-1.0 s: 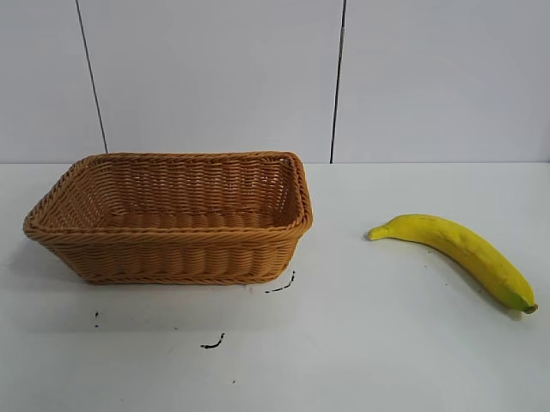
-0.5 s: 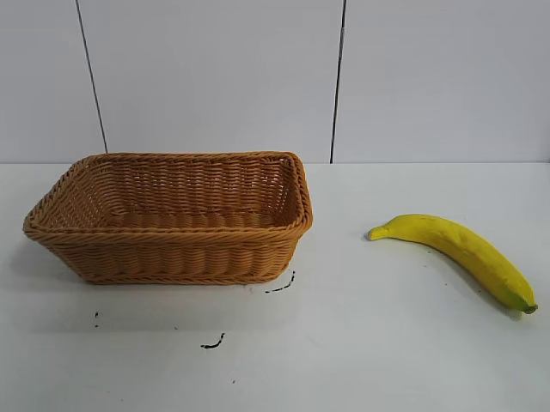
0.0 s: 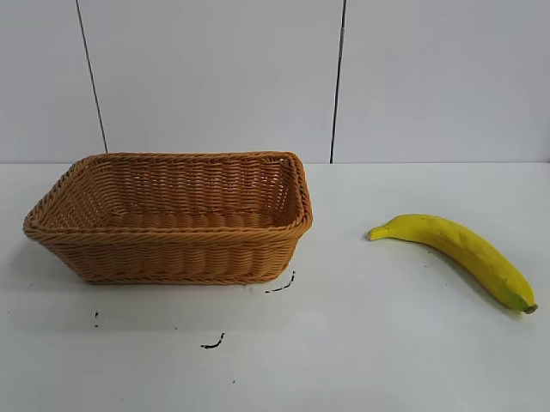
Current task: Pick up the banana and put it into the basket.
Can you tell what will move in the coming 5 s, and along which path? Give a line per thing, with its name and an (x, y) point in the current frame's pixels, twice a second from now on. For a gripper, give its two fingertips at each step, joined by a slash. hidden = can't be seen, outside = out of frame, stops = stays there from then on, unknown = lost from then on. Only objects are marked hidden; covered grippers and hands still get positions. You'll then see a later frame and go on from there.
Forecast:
yellow banana: (464, 252) (464, 252) (464, 252) (464, 252) (464, 252) (464, 252) (464, 252) (461, 237) (425, 157) (356, 104) (263, 73)
robot's right gripper: outside outside (514, 136)/outside (465, 167)/(505, 155) (468, 187)/(509, 172) (441, 237)/(480, 222) (442, 259)/(474, 247) (460, 241)/(477, 234) (450, 118)/(470, 114) (414, 52)/(432, 48) (268, 83)/(282, 74)

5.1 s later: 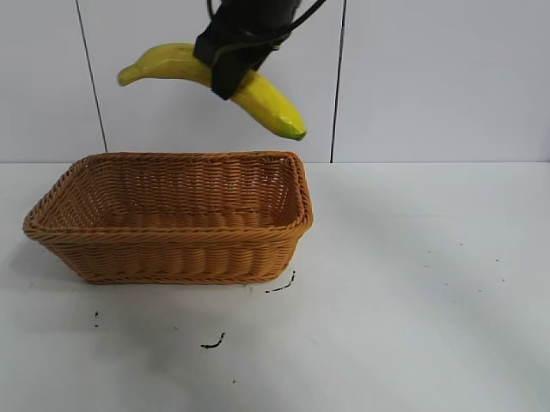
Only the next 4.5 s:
yellow banana: (222, 82) (197, 129) (177, 177) (172, 214) stops
robot's right gripper: (230, 90)/(242, 79) (180, 146)/(189, 131) (187, 181)/(196, 167) (175, 184)/(197, 156) (202, 112)/(241, 101) (357, 107)/(396, 105) (444, 116)/(488, 116) (478, 103)/(528, 104) outside outside

